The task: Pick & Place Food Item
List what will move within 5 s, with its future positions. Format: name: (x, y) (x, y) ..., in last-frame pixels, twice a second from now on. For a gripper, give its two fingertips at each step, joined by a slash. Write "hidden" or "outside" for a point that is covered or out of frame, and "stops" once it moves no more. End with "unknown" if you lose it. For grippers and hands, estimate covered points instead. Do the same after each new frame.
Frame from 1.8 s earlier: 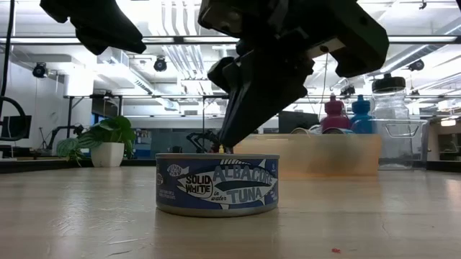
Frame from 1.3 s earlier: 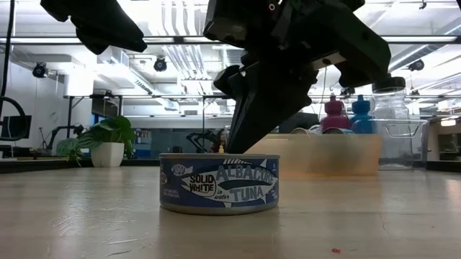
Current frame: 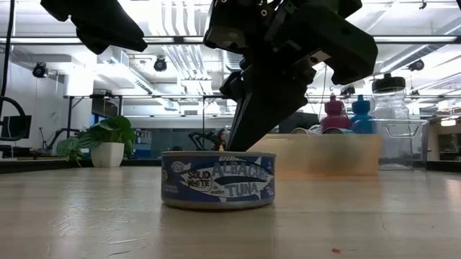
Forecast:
blue tuna can: (218, 180) (216, 154) (237, 148) stops
robot's right gripper: (233, 156)/(233, 156) (234, 160)/(234, 160) (247, 179)/(247, 179) (252, 183)/(252, 183) (274, 140)/(274, 140) (283, 83)/(283, 83) (290, 60)/(290, 60) (281, 73)/(281, 73) (265, 64)/(273, 70) (266, 69)/(279, 76) (269, 75)/(289, 84)

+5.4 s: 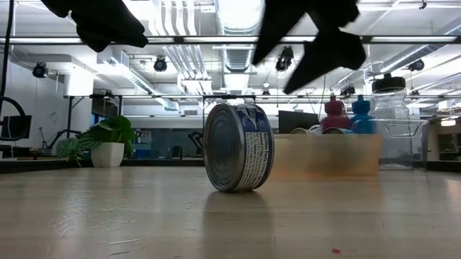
blue tuna can: (238, 147) (238, 147) (238, 147) (238, 147) (238, 147) (239, 147) (242, 148) (244, 148) (246, 144) (246, 123) (245, 102)
robot's right gripper: (260, 69)/(289, 94) (222, 42)/(258, 81) (217, 47)/(252, 84) (209, 69)/(248, 103) (209, 101)/(248, 128) (208, 108)/(247, 132) (217, 115)/(253, 136) (224, 119)/(248, 133) (228, 122)/(244, 131) (228, 121)/(242, 128) (227, 87)/(240, 94)

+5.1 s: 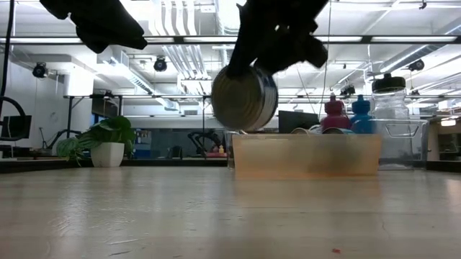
blue tuna can: (245, 98) (257, 108) (269, 119) (270, 134) (269, 148) stops
robot's right gripper: (231, 78)/(243, 85) (253, 69)/(264, 72) (261, 101)/(271, 102) (261, 132)/(272, 133) (262, 139)/(273, 141) (261, 139)/(272, 141) (258, 138)/(274, 141) (257, 138)/(275, 142) (256, 139)/(279, 142) (239, 102)/(263, 107) (229, 59)/(251, 67)

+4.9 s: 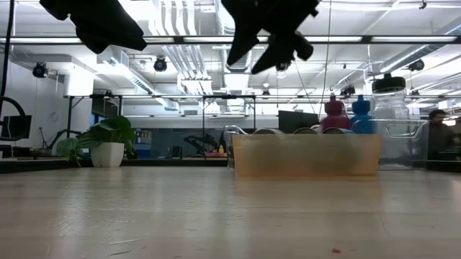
robot's left gripper: (145, 47)/(140, 37) (145, 47)/(140, 37) (114, 22)/(89, 3) outside outside (56, 141)/(5, 137) (136, 145)/(118, 151) (154, 145)/(144, 151) (144, 95)/(135, 95) (114, 104)/(109, 102) (106, 108)/(102, 107)
robot's right gripper: (230, 67)/(252, 75) (229, 37)/(251, 50) (234, 23)/(253, 39) (236, 27)/(254, 42) (237, 28)/(254, 43) (236, 28)/(254, 43) (236, 28)/(254, 43) (237, 28)/(254, 42) (237, 28)/(254, 42) (242, 33)/(249, 39) (244, 36)/(247, 38)

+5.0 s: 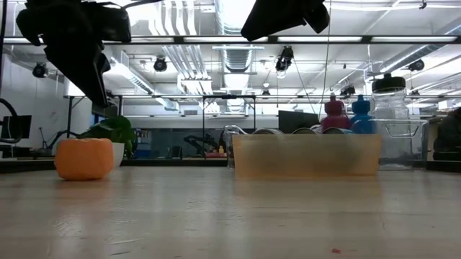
orange toy fruit: (84, 159) (84, 159) (84, 159) (84, 159) (84, 159) (84, 159) (85, 159) (97, 152) (113, 138) (139, 100) (158, 68)
robot's left gripper: (106, 108)/(102, 107) (107, 109)/(104, 107) (113, 111)/(111, 109) (94, 127)/(92, 126) (96, 140)/(90, 136) (91, 157)/(83, 158) (94, 158)/(88, 159) (97, 157)/(94, 157) (117, 142)/(117, 137) (145, 108)/(144, 95) (161, 79)/(162, 60)

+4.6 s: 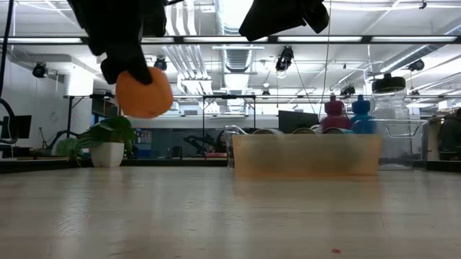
orange toy fruit: (144, 92) (161, 64) (162, 62) (161, 62) (161, 61) (161, 61) (162, 60) (171, 54) (187, 43) (200, 40) (212, 35)
robot's left gripper: (148, 101)/(147, 87) (164, 75)/(165, 54) (165, 74)/(166, 52) (164, 74)/(165, 52) (164, 74)/(165, 51) (164, 73)/(165, 50) (165, 73)/(166, 50) (166, 73)/(167, 50) (177, 65)/(184, 39) (199, 48)/(206, 18) (207, 59)/(213, 33)
robot's right gripper: (242, 34)/(248, 39) (243, 36)/(247, 38) (245, 31)/(251, 33) (245, 32)/(254, 33) (243, 32)/(255, 33) (242, 32)/(256, 33) (241, 32)/(256, 33) (241, 31)/(255, 32) (242, 33)/(252, 26) (243, 34)/(251, 25) (253, 20)/(257, 11)

